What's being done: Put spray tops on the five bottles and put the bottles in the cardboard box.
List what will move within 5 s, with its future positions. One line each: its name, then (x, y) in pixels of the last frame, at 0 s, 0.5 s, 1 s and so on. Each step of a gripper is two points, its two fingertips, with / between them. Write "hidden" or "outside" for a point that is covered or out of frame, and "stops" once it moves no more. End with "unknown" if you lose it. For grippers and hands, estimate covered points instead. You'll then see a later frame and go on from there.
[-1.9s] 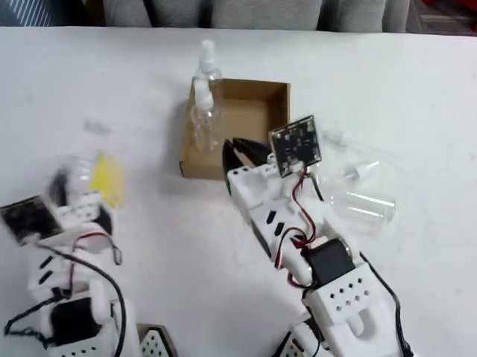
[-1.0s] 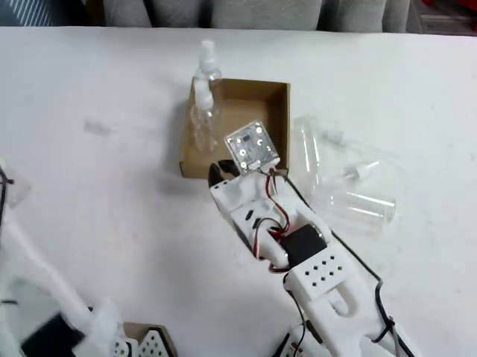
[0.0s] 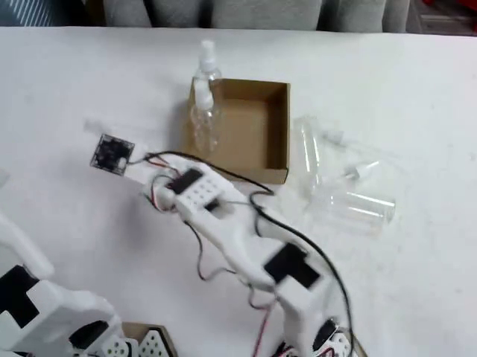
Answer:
clear plastic bottle: hidden hidden hidden hidden hidden (54, 182) (84, 200) (114, 218) (145, 237) (124, 226) (128, 205)
left gripper: outside outside outside outside outside (21, 149)/(54, 135) (59, 170)/(95, 161) (96, 191)/(136, 186) (134, 213)/(177, 211) (112, 205)/(157, 204) (110, 180)/(154, 178)
right gripper: (145, 193)/(150, 189) (125, 170)/(131, 164) (120, 154)/(127, 147) (118, 146)/(125, 138) (131, 161)/(137, 155) (146, 176)/(152, 170) (185, 196)/(191, 191) (224, 216)/(231, 212) (262, 237)/(270, 234) (279, 239)/(286, 237) (284, 243)/(291, 240)

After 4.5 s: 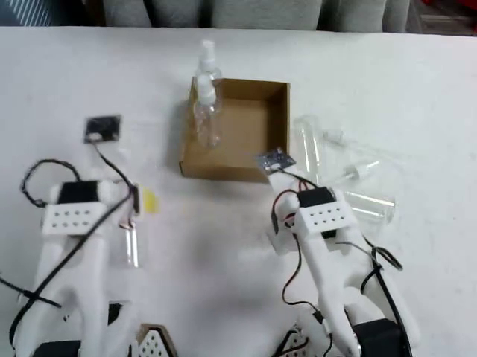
clear plastic bottle: (124, 226) (128, 205) (162, 214) (189, 222) stops
white spray top with tube: (116, 127) (116, 127) (116, 127) (116, 127) (116, 127) (116, 127) (116, 127) (116, 130) (129, 136) (179, 164) (243, 206)
left gripper: (112, 205)/(157, 204) (110, 180)/(154, 178) (132, 187)/(175, 186) (136, 177)/(183, 175) (113, 137)/(162, 125) (98, 122)/(144, 103) (92, 124)/(127, 102) (95, 133)/(116, 122) (110, 132)/(125, 128) (165, 153)/(181, 151) (235, 192)/(252, 192)
right gripper: (279, 239)/(286, 237) (284, 243)/(291, 240) (284, 244)/(291, 241) (284, 245)/(291, 242) (284, 245)/(291, 242) (284, 248)/(291, 245) (284, 250)/(291, 247) (284, 251)/(291, 248) (295, 247)/(302, 244) (310, 242)/(318, 241) (325, 240)/(332, 240)

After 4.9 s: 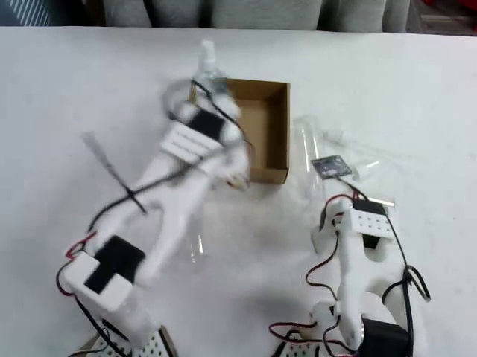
white spray top with tube: (236, 199) (274, 231) stops
left gripper: (227, 186)/(243, 186) (267, 216)/(287, 217) (258, 219)/(300, 233) (227, 209)/(262, 218) (181, 200)/(219, 205) (168, 195)/(210, 196) (167, 205)/(209, 205) (167, 205)/(209, 204) (166, 204)/(208, 202) (165, 206)/(206, 203) (165, 209)/(204, 210)
right gripper: (321, 240)/(329, 239) (338, 241)/(346, 241) (338, 241)/(346, 241) (338, 241)/(346, 241) (338, 241)/(345, 241) (337, 240)/(344, 240) stops

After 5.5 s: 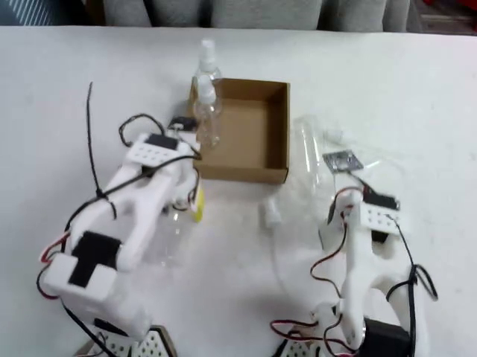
clear plastic bottle: (171, 222) (171, 218) (171, 216) (171, 216) (176, 200) (181, 185) (186, 174) (191, 183) (197, 192) (200, 198) (200, 199)
white spray top with tube: (274, 232) (274, 232) (273, 232) (273, 233) (288, 197) (303, 162) (307, 131) (269, 115) (231, 100) (210, 88) (211, 85)
left gripper: (163, 208)/(199, 219) (162, 204)/(198, 213) (162, 201)/(198, 209) (162, 201)/(198, 209) (165, 185)/(203, 191) (169, 169)/(209, 174) (173, 158)/(214, 163) (179, 164)/(220, 176) (185, 171)/(225, 189) (189, 176)/(229, 194) (190, 177)/(231, 193)
right gripper: (328, 237)/(337, 237) (292, 225)/(311, 222) (263, 217)/(289, 211) (263, 222)/(281, 217) (276, 187)/(298, 182) (289, 152)/(315, 147) (292, 121)/(320, 115) (252, 108)/(283, 98) (212, 94)/(246, 80) (191, 82)/(225, 65) (193, 77)/(224, 61)

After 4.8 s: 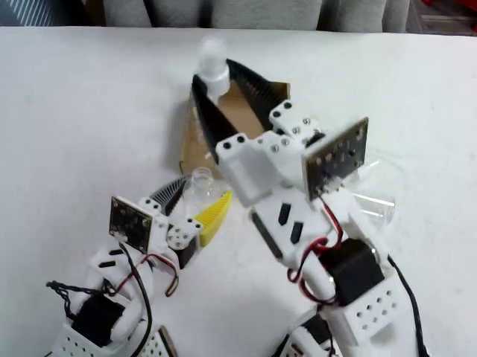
clear plastic bottle: (200, 198) (201, 200) (201, 201) (200, 202) (194, 202) (191, 193) (187, 172) (194, 159) (205, 163) (209, 167) (203, 165)
white spray top with tube: (213, 83) (208, 87) (198, 113) (200, 140) (199, 165) (189, 158) (182, 139) (189, 126) (200, 132) (205, 136) (198, 137)
left gripper: (189, 176)/(231, 191) (191, 178)/(231, 195) (191, 178)/(230, 198) (189, 179)/(225, 204) (184, 177)/(227, 190) (176, 170)/(221, 178) (171, 147)/(218, 154) (178, 134)/(226, 141) (189, 138)/(236, 146) (195, 141)/(242, 151) (187, 140)/(235, 147)
right gripper: (195, 75)/(227, 60) (190, 80)/(220, 64) (180, 105)/(206, 90) (186, 137)/(211, 124) (187, 166)/(229, 137) (247, 167)/(257, 166) (220, 214)/(227, 211) (203, 217)/(209, 213) (209, 208)/(216, 203) (208, 208)/(216, 202) (206, 211)/(213, 206)

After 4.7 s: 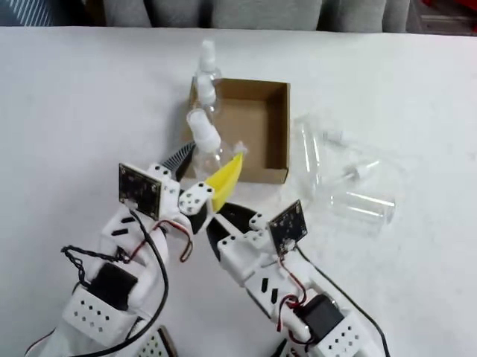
clear plastic bottle: (209, 169) (199, 163) (189, 153) (183, 134) (190, 140) (191, 142) (195, 147) (199, 151) stops
white spray top with tube: (206, 137) (192, 137) (181, 131) (179, 108) (186, 115) (187, 117) (190, 122) (195, 128) stops
left gripper: (195, 142)/(242, 152) (181, 138)/(230, 143) (168, 129)/(217, 131) (167, 111)/(209, 111) (174, 119)/(215, 119) (175, 121)/(215, 122) (178, 128)/(217, 130) (180, 136)/(226, 142) (183, 139)/(233, 150) (179, 143)/(231, 156) (171, 168)/(225, 181)
right gripper: (206, 210)/(214, 204) (206, 211)/(212, 207) (215, 209)/(220, 206) (254, 196)/(261, 194) (266, 192)/(272, 192) (267, 192)/(274, 192) (269, 192)/(276, 192) (271, 193)/(277, 192) stops

